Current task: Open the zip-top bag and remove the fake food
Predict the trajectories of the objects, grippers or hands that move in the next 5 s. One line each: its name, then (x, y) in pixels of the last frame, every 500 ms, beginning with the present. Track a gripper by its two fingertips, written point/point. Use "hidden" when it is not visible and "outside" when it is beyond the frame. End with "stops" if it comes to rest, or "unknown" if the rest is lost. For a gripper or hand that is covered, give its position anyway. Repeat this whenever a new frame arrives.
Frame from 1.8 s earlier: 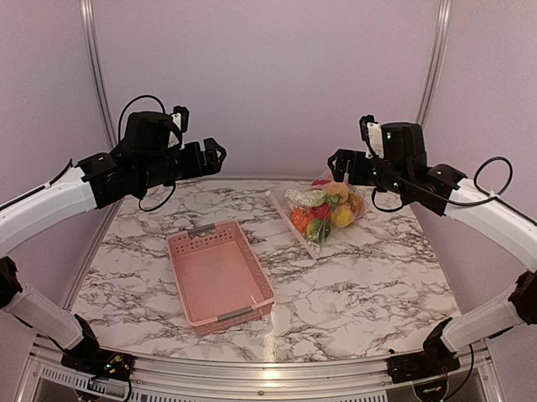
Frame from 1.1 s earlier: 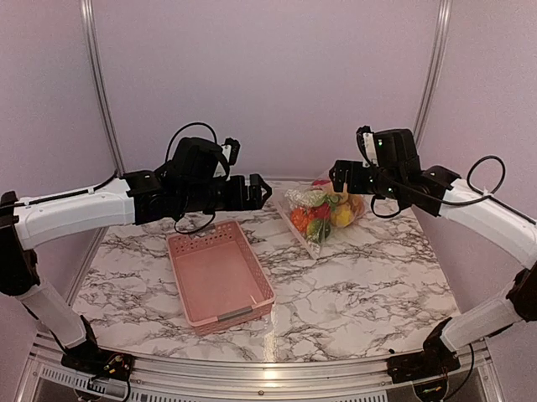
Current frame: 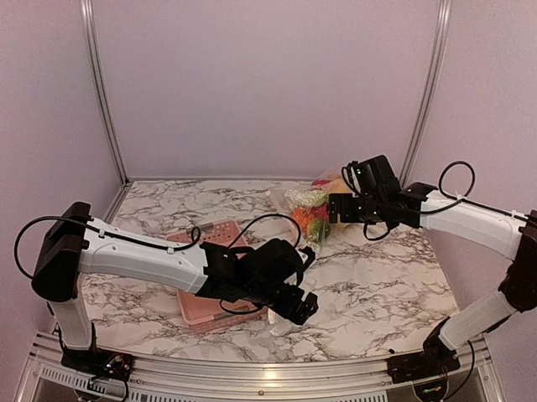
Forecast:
pink plastic basket: (218, 275) (181, 264) (178, 263) stops
clear zip-top bag of fake food: (320, 209) (320, 209) (320, 211) (320, 213) (321, 214) (325, 220) (328, 225) (331, 228) stops
robot's left gripper: (285, 292)/(316, 309) (242, 270)/(274, 281) (239, 248)/(272, 254) (247, 221)/(276, 215) (247, 206)/(270, 198) (265, 222)/(278, 218) (279, 231)/(286, 230) (292, 236)/(294, 236) (303, 255)/(308, 254) (293, 263)/(303, 261) (289, 256)/(296, 253)
robot's right gripper: (327, 209)/(358, 209) (314, 228)/(343, 227) (307, 233)/(330, 234) (314, 229)/(321, 230) (326, 234)/(326, 234) (345, 248)/(349, 248) (348, 230)/(366, 232) (362, 210)/(378, 216) (355, 213)/(370, 218) (361, 204)/(378, 209) (342, 232)/(358, 236)

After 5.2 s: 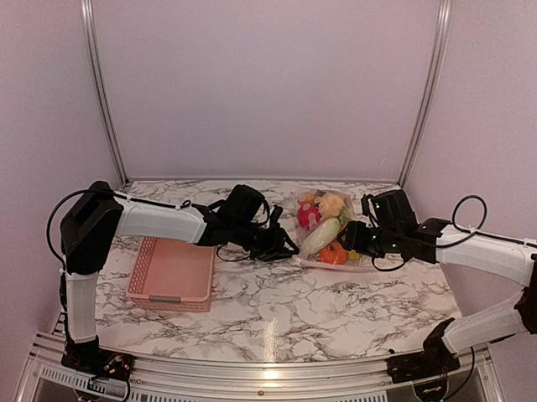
robot's left gripper: (291, 255)/(298, 252) (293, 259)/(299, 256) (308, 266)/(310, 265) (319, 271)/(325, 267) (310, 280)/(316, 276) (304, 278)/(309, 274) (307, 274)/(309, 273) (313, 271)/(313, 271) (317, 272)/(318, 272) stops
robot's right gripper: (338, 237)/(353, 242) (340, 249)/(355, 255) (335, 260)/(348, 267) (334, 269)/(344, 278) (331, 268)/(339, 278) (326, 272)/(332, 281) (319, 276)/(325, 284) (319, 274)/(323, 281) (319, 272)/(322, 278) (320, 272)/(321, 274) (324, 274)/(324, 276)

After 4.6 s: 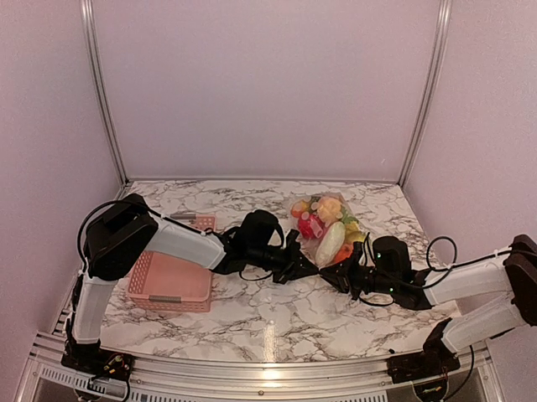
robot's left gripper: (317, 273)/(317, 272) (316, 277)/(316, 277) (310, 278)/(310, 277) (303, 273)/(303, 273) (298, 272)/(298, 272) (293, 258)/(293, 258) (285, 249)/(285, 249) stops
robot's right gripper: (320, 271)/(321, 273) (325, 274)/(326, 276) (331, 272)/(332, 274) (350, 256)/(351, 258) (349, 243)/(354, 248) (330, 232)/(341, 229) (319, 242)/(328, 230) (310, 258)/(316, 245) (313, 263)/(318, 252) (315, 260)/(318, 253) (315, 259)/(317, 256)

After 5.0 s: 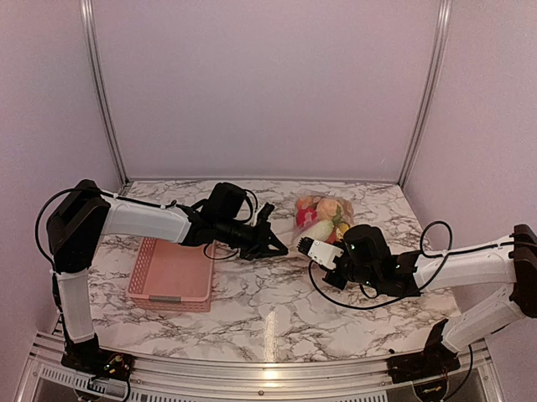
clear zip-top bag of fake food: (325, 232) (324, 231) (322, 229) (319, 228) (317, 229) (317, 229) (316, 228) (317, 228) (315, 227) (310, 224) (303, 220)
robot's left gripper: (286, 252)/(286, 252) (280, 238)/(280, 238) (263, 220)/(264, 220) (270, 237)/(277, 227) (259, 239)/(267, 228) (259, 241)/(266, 229) (267, 242)/(267, 242) (267, 233)/(267, 233) (268, 215)/(268, 215) (265, 207)/(265, 206) (258, 190)/(259, 190)
robot's right gripper: (316, 259)/(317, 256) (313, 254)/(314, 253) (318, 253)/(318, 252) (293, 252)/(294, 251) (293, 248)/(294, 247) (292, 248)/(292, 246) (289, 248)/(289, 247) (290, 248)/(290, 247) (301, 241)/(301, 240) (311, 240)/(312, 239) (323, 239)/(324, 238)

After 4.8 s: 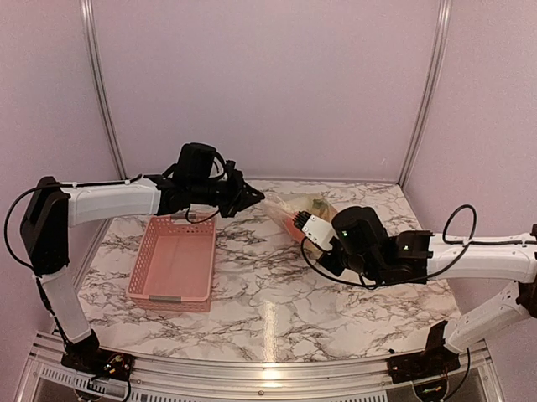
clear zip-top bag of fake food: (307, 221) (299, 218) (290, 214) (291, 212) (294, 210) (294, 210) (294, 209) (296, 209) (298, 210) stops
robot's left gripper: (261, 196)/(261, 196) (257, 184)/(257, 184) (248, 176)/(248, 176) (250, 177)/(250, 177) (257, 171)/(257, 171) (257, 172)/(257, 172) (259, 170)/(259, 170) (262, 172)/(262, 172) (266, 174)/(266, 174) (270, 178)/(270, 178) (270, 181)/(270, 180)
robot's right gripper: (318, 239)/(319, 238) (329, 240)/(330, 239) (330, 246)/(335, 238) (315, 232)/(329, 215) (309, 233)/(328, 212) (310, 230)/(336, 205) (311, 220)/(342, 196) (313, 189)/(342, 177) (311, 194)/(324, 190) (302, 201)/(315, 196) (302, 204)/(313, 199)

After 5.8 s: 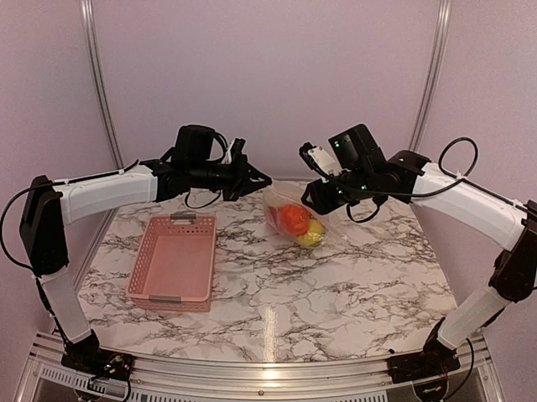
robot's right gripper: (303, 201)/(311, 197) (301, 195)/(311, 190) (303, 195)/(314, 190) (304, 197)/(315, 190) (300, 206)/(310, 198) (299, 214)/(309, 206) (297, 209)/(309, 200) (299, 200)/(311, 191) (296, 206)/(306, 198) (296, 210)/(302, 205) (296, 206)/(296, 206)

